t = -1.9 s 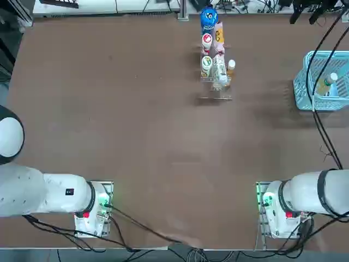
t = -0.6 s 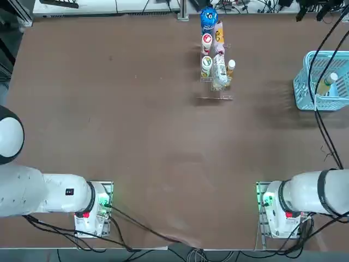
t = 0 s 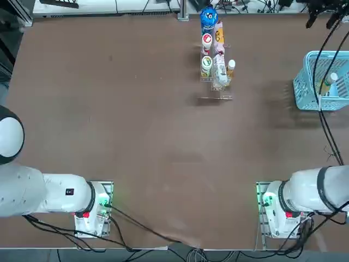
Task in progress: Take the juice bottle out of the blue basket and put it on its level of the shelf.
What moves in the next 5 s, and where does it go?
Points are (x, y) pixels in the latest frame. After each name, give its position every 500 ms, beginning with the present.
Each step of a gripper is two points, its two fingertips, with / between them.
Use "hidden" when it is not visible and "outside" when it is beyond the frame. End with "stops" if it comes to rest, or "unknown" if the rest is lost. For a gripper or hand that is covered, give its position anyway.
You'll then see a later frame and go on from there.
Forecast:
right gripper: (308, 27)/(328, 28) (318, 34)/(338, 34) (325, 45)/(343, 45) (329, 56)/(347, 56) (330, 65)/(347, 65) (329, 69)/(346, 69) (326, 71)/(342, 71) (325, 74)/(341, 75) (323, 77)/(339, 77) (323, 79)/(339, 79) (324, 80)/(338, 79)

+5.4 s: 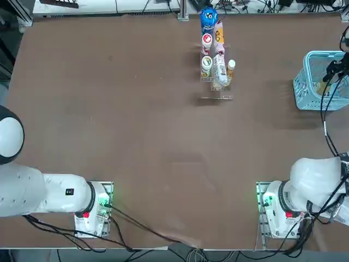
yellow juice bottle with white cap: (326, 85) (326, 85) (328, 81) (328, 65) (328, 46) (321, 31) (296, 29) (280, 31) (269, 31) (260, 30) (255, 31)
right gripper: (324, 81)/(337, 80) (325, 81)/(336, 79) (330, 74)/(338, 75) (333, 56)/(339, 57) (334, 35)/(340, 36) (327, 19)/(333, 20) (300, 17)/(306, 19) (283, 20)/(289, 21) (272, 22)/(277, 22) (261, 23)/(267, 21) (257, 25)/(262, 22)

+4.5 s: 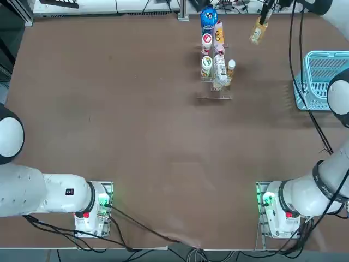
yellow juice bottle with white cap: (260, 30) (255, 31) (244, 36) (234, 42) (232, 46) (231, 49) (229, 50) stops
right gripper: (261, 23)/(267, 21) (257, 25)/(262, 22) (246, 31)/(250, 29) (236, 38)/(239, 36) (234, 42)/(238, 40) (233, 46)/(237, 43) (231, 48)/(235, 45) (230, 49)/(234, 46) (230, 52)/(234, 48) stops

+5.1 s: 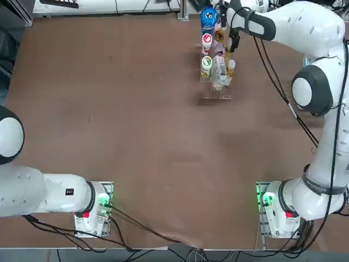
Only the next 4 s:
right gripper: (232, 52)/(237, 47) (237, 37)/(242, 33) (242, 25)/(250, 21) (249, 15)/(262, 12) (261, 17)/(276, 14) (273, 18)/(290, 16) (285, 19)/(304, 19) (288, 21)/(308, 22) (289, 22)/(310, 24)

